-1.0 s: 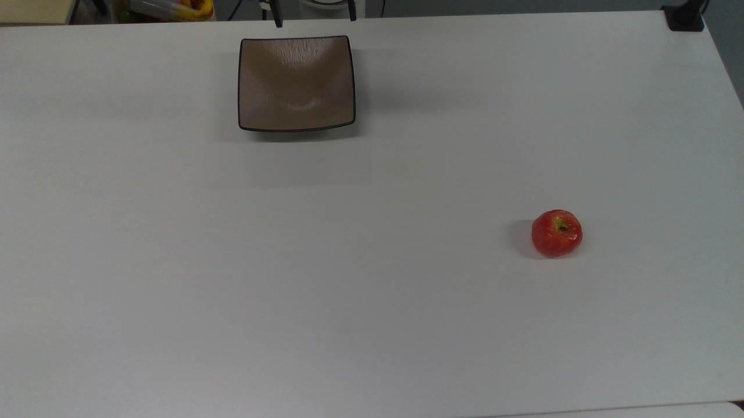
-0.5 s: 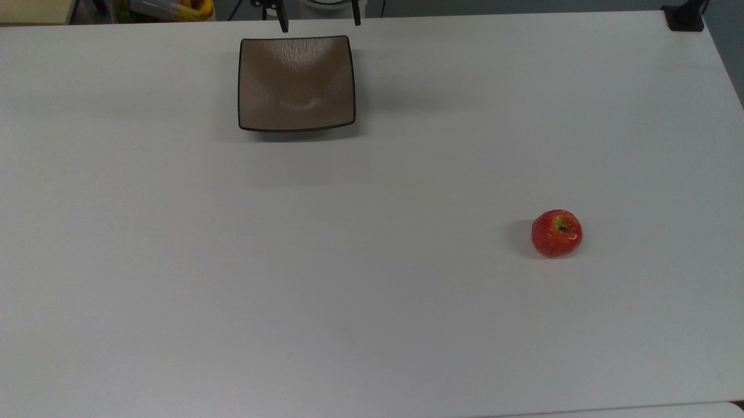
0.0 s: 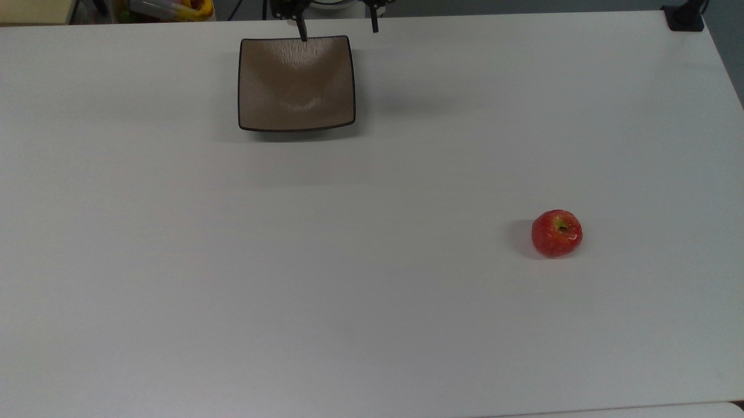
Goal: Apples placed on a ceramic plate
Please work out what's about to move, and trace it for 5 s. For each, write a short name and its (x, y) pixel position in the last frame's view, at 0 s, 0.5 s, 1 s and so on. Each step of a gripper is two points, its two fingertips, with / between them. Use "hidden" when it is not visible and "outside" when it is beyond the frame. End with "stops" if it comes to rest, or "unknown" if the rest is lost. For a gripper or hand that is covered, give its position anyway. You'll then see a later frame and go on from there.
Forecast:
red apple: (557, 233) (557, 233) (557, 233) (557, 233) (557, 233) (557, 233) (557, 233) (559, 233) (569, 215) (550, 140) (483, 69)
gripper: (311, 36)/(375, 29) (382, 40)/(453, 30) (464, 130)/(530, 124) (514, 197)/(573, 192) (537, 233)/(591, 224) (539, 241)/(589, 232) (538, 242)/(586, 234) (544, 244)/(581, 237) (553, 230)/(595, 224) (531, 151)/(582, 148) (460, 67)/(513, 62)

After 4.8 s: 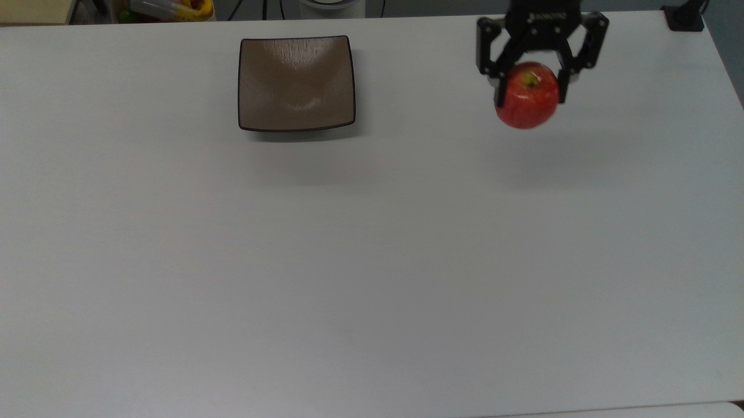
red apple: (527, 95) (431, 38) (352, 22) (319, 51) (311, 74) (305, 84) (299, 85) (296, 79) stops
gripper: (500, 102)/(554, 100) (401, 36)/(452, 28) (328, 31)/(370, 15) (301, 66)/(337, 50) (297, 86)/(331, 73) (289, 98)/(323, 86) (279, 96)/(323, 81) (271, 72)/(321, 60) (254, 3)/outside outside (271, 9)/(339, 9)

